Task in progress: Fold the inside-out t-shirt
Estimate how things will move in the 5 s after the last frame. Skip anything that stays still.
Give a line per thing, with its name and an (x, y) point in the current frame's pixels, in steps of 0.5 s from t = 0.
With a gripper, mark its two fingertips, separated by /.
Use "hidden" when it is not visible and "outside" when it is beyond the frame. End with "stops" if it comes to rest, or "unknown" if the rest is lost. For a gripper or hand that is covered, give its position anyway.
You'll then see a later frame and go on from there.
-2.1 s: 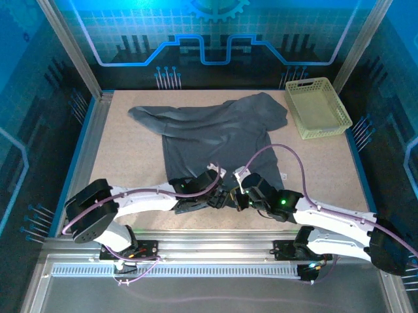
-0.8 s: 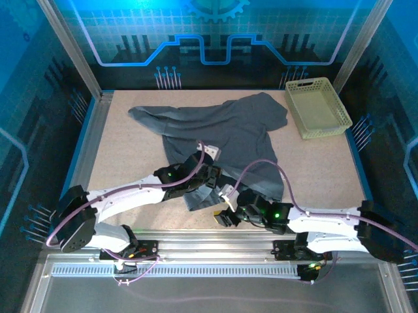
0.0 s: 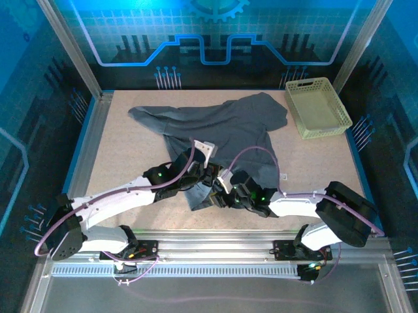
robot's left gripper: (216, 166)/(217, 167) (220, 164)/(221, 164) (227, 152)/(229, 153) (230, 147)/(230, 147) (202, 169)/(217, 174) (208, 167)/(220, 171) (217, 169)/(217, 169) (210, 170)/(210, 170) (213, 141)/(213, 141) (217, 145)/(217, 145) (224, 147)/(224, 147)
robot's right gripper: (213, 194)/(222, 184) (219, 176)/(231, 170) (214, 170)/(228, 164) (213, 159)/(227, 155) (211, 162)/(224, 158) (211, 161)/(224, 158) (213, 160)/(226, 156) (204, 157)/(218, 153) (208, 169)/(221, 164) (211, 156)/(225, 153) (209, 148)/(223, 146)

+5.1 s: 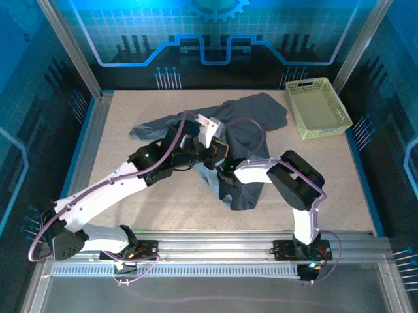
dark grey t-shirt: (223, 141) (225, 138) (228, 133) (231, 132) (231, 131) (228, 131) (223, 136) (221, 137) (219, 142) (213, 143) (210, 148)
robot's left gripper: (227, 147)/(228, 148) (236, 148)/(236, 148) (241, 155)/(241, 155) (257, 170)/(257, 170) (266, 170)/(266, 170) (261, 161)/(261, 161) (237, 149)/(237, 149) (229, 150)/(229, 150) (200, 133)/(200, 133) (172, 138)/(172, 138) (186, 151)/(207, 156)
robot's right gripper: (210, 148)/(224, 147) (218, 142)/(233, 144) (221, 138)/(234, 141) (218, 129)/(231, 133) (210, 131)/(228, 139) (211, 132)/(230, 137) (219, 139)/(239, 139) (227, 139)/(241, 137) (239, 146)/(239, 146) (229, 143)/(229, 143) (224, 151)/(224, 151)

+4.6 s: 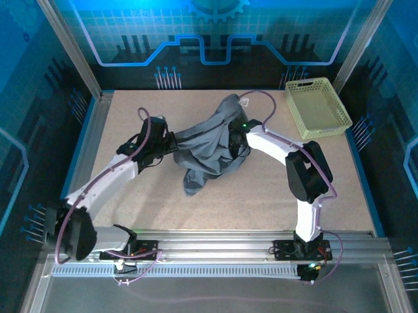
dark grey t-shirt: (212, 143) (209, 149) (206, 154) (202, 156) (201, 162) (199, 167) (197, 172) (196, 178) (199, 181) (203, 183) (207, 185)
robot's left gripper: (173, 141)/(173, 141) (186, 148)/(207, 154) (190, 142)/(197, 144) (174, 129)/(174, 129) (168, 146)/(169, 146) (167, 157)/(174, 154) (179, 143)/(199, 141) (189, 132)/(205, 129) (170, 138)/(192, 134) (189, 169)/(207, 168) (193, 177)/(200, 177)
robot's right gripper: (227, 143)/(228, 143) (223, 151)/(223, 151) (219, 157)/(219, 157) (219, 163)/(220, 162) (220, 156)/(221, 156) (213, 157)/(213, 157) (208, 160)/(208, 159) (208, 164)/(208, 164) (233, 153)/(233, 152) (240, 195)/(241, 195) (233, 174)/(246, 170)

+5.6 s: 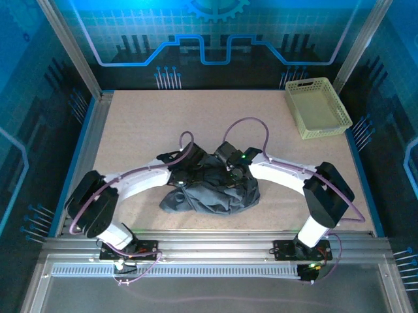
dark grey t-shirt: (212, 186) (221, 155) (223, 181) (224, 183) (223, 180) (222, 170) (220, 166) (219, 171) (218, 175) stops
robot's left gripper: (197, 176)/(198, 176) (185, 144)/(185, 144) (184, 165)/(184, 165) (191, 176)/(192, 176) (191, 175)/(192, 175) (188, 169)/(188, 169) (189, 133)/(194, 133) (199, 161)/(219, 168) (216, 166)/(222, 168) (189, 153)/(189, 153) (177, 156)/(177, 156)
robot's right gripper: (232, 180)/(234, 179) (251, 145)/(252, 145) (256, 187)/(259, 187) (231, 175)/(245, 169) (226, 186)/(235, 181) (232, 166)/(233, 166) (243, 146)/(244, 146) (237, 147)/(237, 147) (237, 146)/(237, 146) (234, 147)/(248, 144) (232, 187)/(242, 183)

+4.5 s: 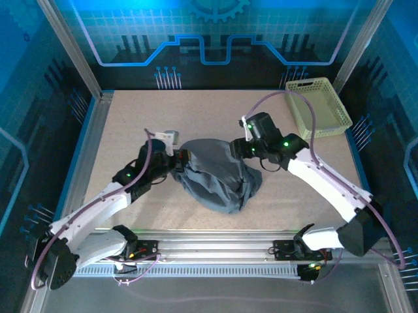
dark grey t-shirt: (217, 175) (215, 175) (213, 175) (202, 162) (209, 179) (209, 179) (210, 179) (211, 178) (213, 173) (212, 164) (211, 155)
robot's left gripper: (188, 153)/(189, 153) (177, 156)/(177, 156) (170, 158)/(170, 158) (153, 135)/(153, 134) (164, 171)/(164, 171) (164, 169)/(164, 169) (164, 169)/(164, 169) (163, 168)/(164, 168) (154, 131)/(154, 131) (164, 155)/(164, 155) (149, 143)/(149, 143)
robot's right gripper: (234, 147)/(248, 144) (233, 187)/(243, 183) (241, 181)/(245, 180) (252, 154)/(253, 154) (256, 192)/(264, 190) (228, 181)/(235, 177) (230, 183)/(236, 180) (237, 180)/(238, 180) (248, 134)/(249, 134) (243, 161)/(243, 161) (248, 135)/(249, 134)

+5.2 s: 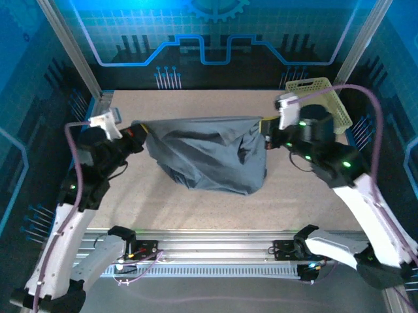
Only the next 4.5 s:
dark grey t-shirt: (210, 152) (211, 164) (213, 180) (213, 180) (214, 181) (214, 181) (214, 182) (213, 181) (209, 176) (210, 176)
robot's left gripper: (143, 125)/(143, 125) (158, 123)/(158, 123) (162, 158)/(179, 151) (195, 169)/(210, 167) (209, 164)/(218, 164) (212, 165)/(213, 165) (184, 158)/(184, 158) (180, 162)/(181, 162) (168, 142)/(168, 142) (186, 158)/(186, 158)
robot's right gripper: (262, 121)/(263, 121) (250, 130)/(251, 130) (225, 150)/(226, 150) (219, 148)/(220, 148) (218, 149)/(219, 149) (222, 146)/(222, 146) (224, 153)/(238, 147) (231, 180)/(233, 179) (246, 148)/(247, 148) (245, 166)/(257, 163)

